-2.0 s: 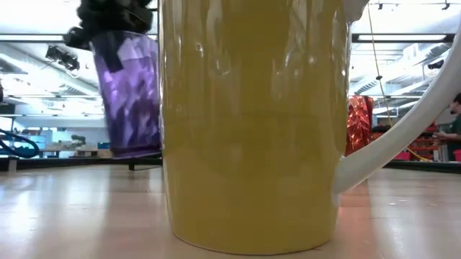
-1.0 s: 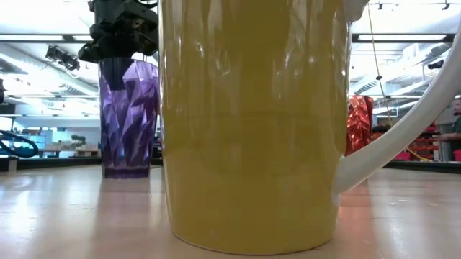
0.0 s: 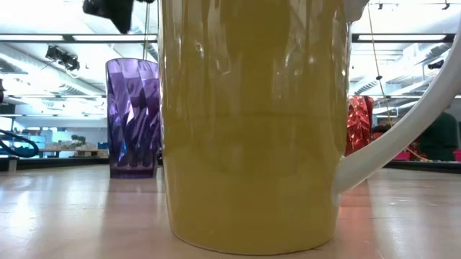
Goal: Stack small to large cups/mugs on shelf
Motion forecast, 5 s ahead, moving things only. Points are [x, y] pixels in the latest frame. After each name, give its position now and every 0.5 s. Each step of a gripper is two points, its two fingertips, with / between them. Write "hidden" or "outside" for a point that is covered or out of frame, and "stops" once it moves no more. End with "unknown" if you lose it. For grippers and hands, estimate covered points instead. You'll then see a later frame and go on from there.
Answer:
yellow mug with white handle: [264, 115] [264, 115] [264, 115] [264, 115] [264, 115] [277, 110] [289, 112] [222, 96] [190, 98] [223, 126] [240, 133]
robot's left gripper: [123, 34]/[125, 32] outside outside [1, 61]/[4, 56] [21, 66]/[24, 61] [23, 66]/[27, 61] [34, 67]/[36, 63] [62, 73]/[63, 72] [67, 75]/[68, 73] stops
robot's right gripper: outside outside outside/[311, 15] [275, 4]/[273, 24] [287, 14]/[283, 35] [282, 39]/[279, 58] [258, 60]/[257, 68] [223, 74]/[223, 75] [213, 82]/[214, 83] [227, 102]/[227, 103] [240, 110]/[240, 110]

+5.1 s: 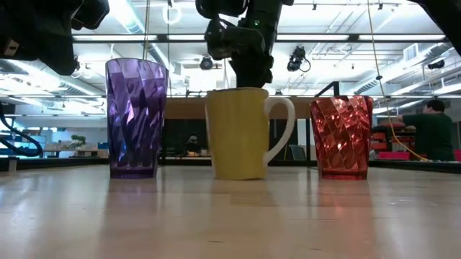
robot's left gripper: [66, 75]/[68, 73] [66, 75]/[67, 73] [67, 75]/[67, 74] [67, 75]/[67, 74] [66, 76]/[68, 74] [68, 73]/[68, 73] [65, 69]/[65, 68] [62, 68]/[62, 68] [58, 68]/[59, 67] [58, 69]/[60, 66] [77, 72]/[78, 71]
robot's right gripper: [244, 112]/[245, 112] [247, 112]/[248, 113] [249, 112]/[250, 113] [253, 112]/[255, 113] [250, 96]/[254, 98] [251, 95]/[255, 97] [254, 98]/[259, 100] [254, 102]/[258, 104] [254, 102]/[258, 105] [265, 78]/[268, 81] [337, 16]/[339, 20]

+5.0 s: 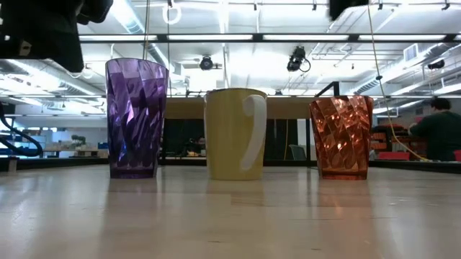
red-orange faceted cup: [342, 137] [342, 137] [342, 137] [342, 137] [343, 137] [343, 136] [343, 136] [344, 137] [344, 137] [340, 126] [326, 63]
robot's left gripper: [75, 72]/[76, 70] [82, 72]/[83, 71] [80, 69]/[81, 67] [81, 69]/[82, 66] [79, 69]/[80, 65] [79, 69]/[80, 66] [79, 68]/[80, 65] [79, 68]/[80, 66] [79, 68]/[80, 66] [79, 68]/[80, 67] [81, 65]/[82, 64]
robot's right gripper: [331, 18]/[333, 22] [385, 55]/[388, 58] [353, 94]/[356, 95] [350, 104]/[352, 105] [348, 109]/[351, 110] [350, 110]/[353, 111] [345, 115]/[349, 116] [347, 124]/[351, 125] [346, 124]/[349, 125] [349, 120]/[349, 121] [330, 56]/[330, 57]

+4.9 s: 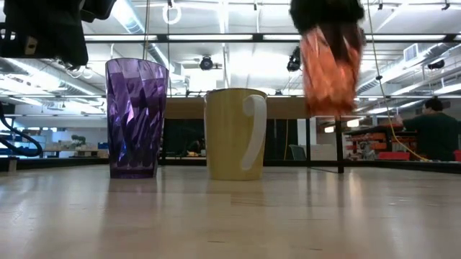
red-orange faceted cup: [331, 70] [299, 39] [293, 69] [294, 78] [295, 75] [295, 75] [294, 75] [292, 76] stops
robot's left gripper: [81, 65]/[82, 64] [82, 65]/[83, 63] [89, 66]/[91, 64] [90, 66]/[91, 65] [90, 65]/[90, 65] [90, 66]/[91, 65] [90, 66]/[91, 64] [90, 66]/[91, 64] [90, 66]/[91, 65] [90, 65]/[91, 64] [106, 41]/[107, 39]
robot's right gripper: [337, 69]/[337, 69] [312, 34]/[312, 34] [301, 64]/[302, 64] [304, 73]/[304, 73] [303, 72]/[303, 72] [304, 72]/[304, 72] [303, 72]/[303, 72] [300, 71]/[302, 72] [295, 70]/[297, 72] [296, 70]/[298, 72] [305, 49]/[308, 50]

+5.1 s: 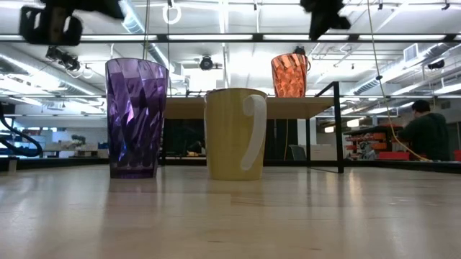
robot's left gripper: [118, 24]/[119, 22] outside outside [218, 4]/[219, 3] [221, 61]/[222, 60] [212, 82]/[213, 81] [216, 93]/[219, 90] [213, 101]/[217, 99] [212, 102]/[216, 99] stops
robot's right gripper: [310, 39]/[312, 41] outside outside [405, 56]/[406, 59] [413, 73]/[415, 76] [408, 72]/[410, 75] [405, 72]/[407, 75] [403, 71]/[405, 74] stops

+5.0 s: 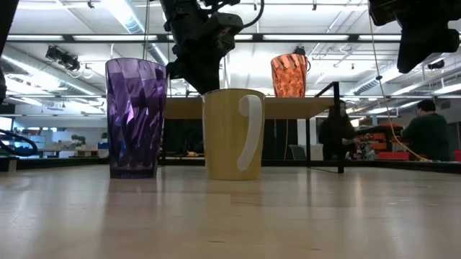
yellow mug with white handle: [233, 134] [233, 134] [231, 134] [226, 130] [245, 47] [232, 42] [229, 55] [237, 65] [236, 70] [234, 76] [235, 76]
robot's left gripper: [209, 103]/[214, 100] [208, 110]/[213, 108] [208, 113]/[211, 112] [209, 110]/[210, 109] [231, 32]/[231, 32] [214, 33]/[214, 33] [218, 35]/[219, 35] [225, 56]/[226, 56] [225, 61]/[225, 60] [224, 66]/[224, 66] [224, 66]/[225, 66]

